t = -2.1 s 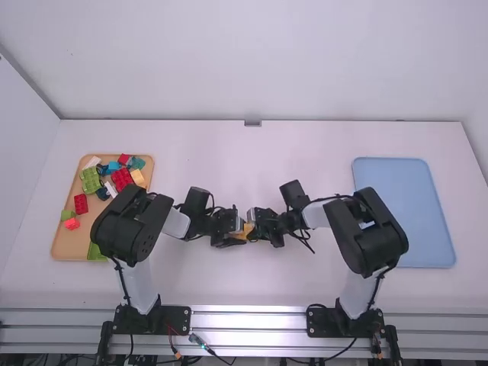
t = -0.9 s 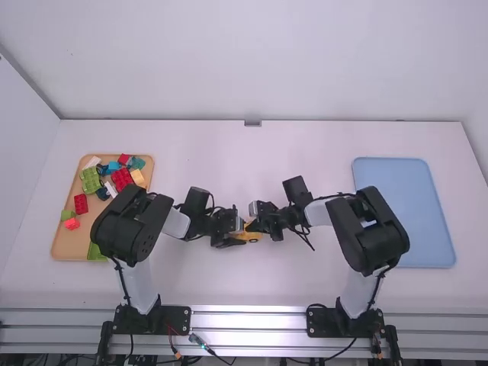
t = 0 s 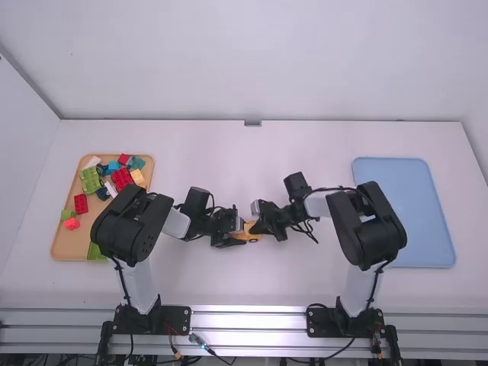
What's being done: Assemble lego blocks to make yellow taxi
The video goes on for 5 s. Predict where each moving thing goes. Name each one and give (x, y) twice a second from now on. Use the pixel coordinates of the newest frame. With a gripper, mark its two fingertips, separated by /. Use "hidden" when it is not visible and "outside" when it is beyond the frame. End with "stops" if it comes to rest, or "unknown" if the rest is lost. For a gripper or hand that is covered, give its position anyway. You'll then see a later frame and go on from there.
robot's left gripper: (245, 223)/(245, 241) (245, 222)/(245, 243) (244, 216)/(245, 244) (238, 209)/(236, 236) (185, 143)/(206, 161) (118, 150)/(148, 144) (119, 152)/(147, 143) (126, 165)/(148, 155) (131, 172)/(150, 163) (129, 173)/(147, 165) (130, 177)/(147, 170)
robot's right gripper: (251, 232)/(251, 232) (268, 210)/(270, 201) (275, 210)/(289, 187) (275, 208)/(290, 185) (277, 203)/(293, 180) (280, 198)/(299, 178) stops

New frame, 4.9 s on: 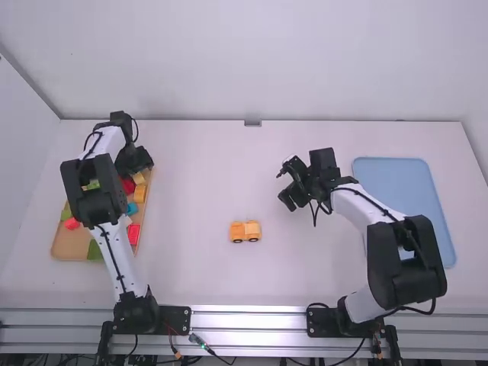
pale yellow brick: (138, 178) (139, 178) (139, 177) (138, 173) (150, 171) (181, 188) (201, 218) (209, 228) stops
robot's left gripper: (131, 177)/(148, 169) (128, 179)/(145, 171) (133, 177)/(142, 173) (132, 173)/(136, 171) (144, 162)/(150, 162) (183, 186)/(187, 190) (207, 219)/(207, 225) (213, 228)/(212, 233) (215, 223)/(213, 239) (216, 215)/(213, 243) (205, 206)/(204, 236)
robot's right gripper: (280, 196)/(300, 177) (280, 196)/(300, 177) (280, 197)/(300, 178) (280, 197)/(300, 178) (280, 197)/(300, 178) (280, 196)/(300, 177) (280, 197)/(300, 178) (278, 197)/(298, 177) (278, 197)/(297, 177) (278, 197)/(297, 177) (269, 214)/(275, 187)

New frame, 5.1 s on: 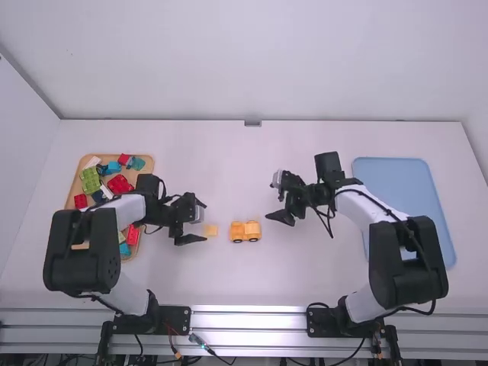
pale yellow brick: (210, 230) (210, 230) (210, 230) (210, 230) (210, 230) (210, 230) (210, 230) (210, 228) (212, 226) (225, 219) (232, 220)
robot's left gripper: (207, 208)/(206, 238) (209, 213)/(211, 243) (210, 212)/(212, 242) (209, 212)/(212, 241) (209, 212)/(212, 241) (209, 212)/(211, 242) (210, 217)/(212, 246) (211, 223)/(212, 234) (212, 225)/(213, 232) (223, 213)/(223, 220) (236, 218)/(236, 225)
robot's right gripper: (266, 216)/(270, 187) (254, 243)/(253, 212) (252, 241)/(252, 211) (250, 245)/(249, 218) (244, 242)/(243, 223) (246, 239)/(246, 223) stops

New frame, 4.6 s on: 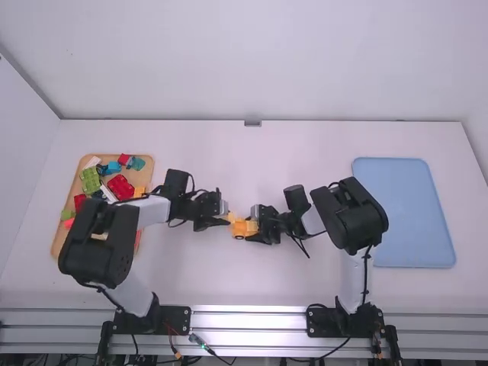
pale yellow brick: (228, 217) (233, 221) (239, 226) stops
robot's left gripper: (229, 213)/(229, 220) (236, 219)/(236, 226) (240, 222)/(240, 229) (240, 221)/(240, 228) (240, 222)/(240, 230) (241, 210)/(241, 240) (237, 216)/(237, 217) (242, 224)/(242, 224) (245, 224)/(245, 224) (245, 224)/(245, 224) (202, 171)/(218, 201)

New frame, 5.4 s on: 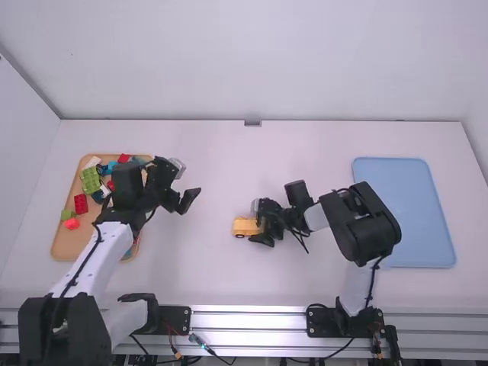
orange-yellow brick: hidden hidden hidden (140, 194) (140, 194) (140, 194) (140, 194) (140, 193) (140, 192) (144, 189) (160, 181)
robot's left gripper: (175, 171)/(199, 190) (143, 171)/(173, 175) (132, 182)/(157, 181) (129, 187)/(148, 186) (132, 189)/(145, 188) (136, 192)/(145, 192) (135, 191)/(144, 191) (134, 191)/(144, 191) (134, 193)/(143, 193) (137, 192)/(141, 192) (146, 180)/(151, 181)
robot's right gripper: (250, 238)/(254, 212) (270, 236)/(279, 209) (280, 218)/(293, 193) (284, 214)/(298, 189) (281, 215)/(294, 189) (281, 215)/(294, 189) (281, 215)/(294, 189) (281, 215)/(294, 189) (281, 215)/(294, 189) (280, 214)/(294, 189) (277, 214)/(289, 188)

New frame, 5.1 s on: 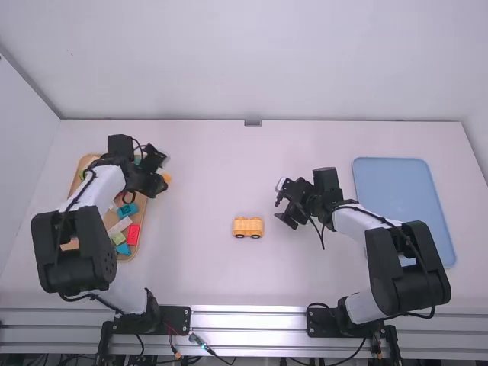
orange-yellow brick: (163, 180) (198, 208) (208, 225) (210, 228) stops
robot's left gripper: (159, 184)/(164, 187) (204, 209)/(204, 215) (207, 221)/(206, 231) (209, 217)/(208, 240) (211, 215)/(211, 239) (212, 221)/(212, 237) (206, 217)/(205, 234) (207, 219)/(207, 234) (207, 223)/(206, 230) (206, 218)/(206, 232) (207, 224)/(207, 229)
robot's right gripper: (276, 214)/(288, 188) (275, 218)/(286, 191) (271, 225)/(279, 197) (262, 233)/(266, 205) (259, 235)/(261, 207) stops

